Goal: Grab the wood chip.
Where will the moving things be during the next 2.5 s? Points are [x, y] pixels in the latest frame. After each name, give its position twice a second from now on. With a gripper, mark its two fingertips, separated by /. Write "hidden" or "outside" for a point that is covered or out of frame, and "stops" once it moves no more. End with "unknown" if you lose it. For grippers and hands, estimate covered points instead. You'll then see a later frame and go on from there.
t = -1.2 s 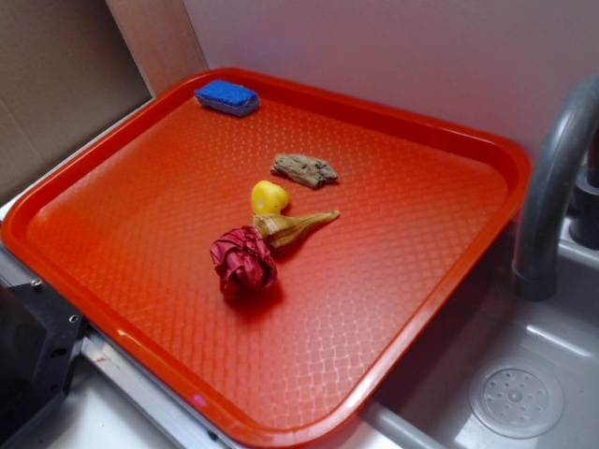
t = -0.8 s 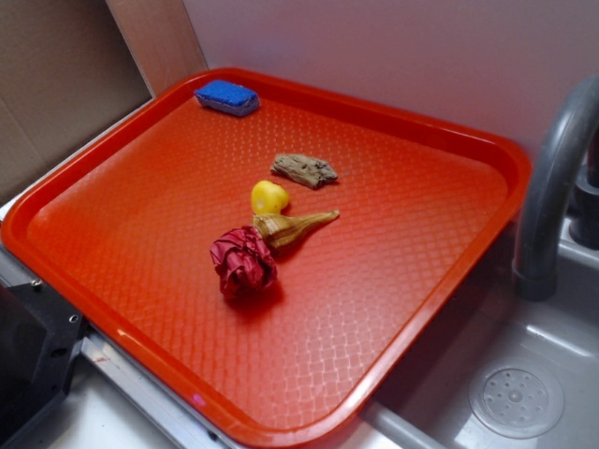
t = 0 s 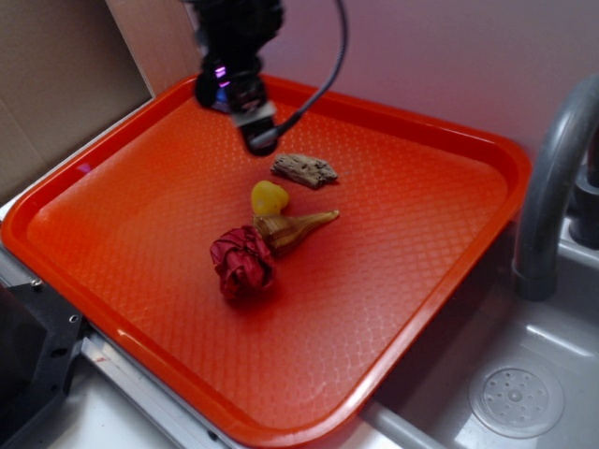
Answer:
brown wood chip: [303, 169] [303, 169] [305, 171] [306, 174] [286, 167] [261, 158]
yellow rubber duck: [269, 198] [267, 199] [258, 203] [249, 209] stops
robot's right gripper: [246, 81]/[270, 127] [313, 110]/[325, 155] [299, 145]/[302, 187] [309, 152]/[311, 198] [318, 161]/[320, 194] [293, 151]/[300, 177]

